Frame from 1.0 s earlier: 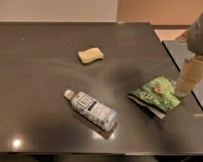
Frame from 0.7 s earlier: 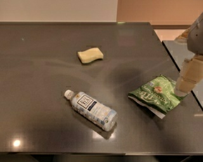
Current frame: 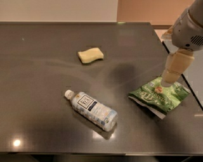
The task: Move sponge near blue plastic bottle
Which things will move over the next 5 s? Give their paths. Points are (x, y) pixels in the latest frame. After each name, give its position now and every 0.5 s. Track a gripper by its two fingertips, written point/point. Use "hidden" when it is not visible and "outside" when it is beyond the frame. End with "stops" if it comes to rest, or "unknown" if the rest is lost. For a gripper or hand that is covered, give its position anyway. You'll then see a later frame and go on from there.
robot gripper: (166, 84)/(163, 38) (155, 77)/(153, 34) (146, 69)/(144, 31) (136, 64)/(133, 29) (126, 61)/(121, 29) (118, 61)/(114, 30) (111, 61)/(106, 32) (105, 61)/(101, 33) (101, 63)/(98, 36) (100, 65)/(97, 39) (100, 66)/(96, 42)

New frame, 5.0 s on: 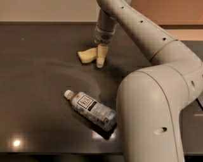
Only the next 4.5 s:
yellow sponge: (91, 56) (90, 56) (89, 58) (92, 56) (98, 59) (102, 66) (103, 77) (103, 85) (102, 90) (102, 91)
robot gripper: (100, 66)/(96, 42) (98, 65)/(95, 46) (97, 61)/(95, 51) (101, 59)/(99, 49) (107, 62)/(105, 52) (113, 71)/(109, 59) (114, 81)/(110, 69) (115, 89)/(111, 76) (115, 93)/(110, 81) (115, 95)/(110, 80)

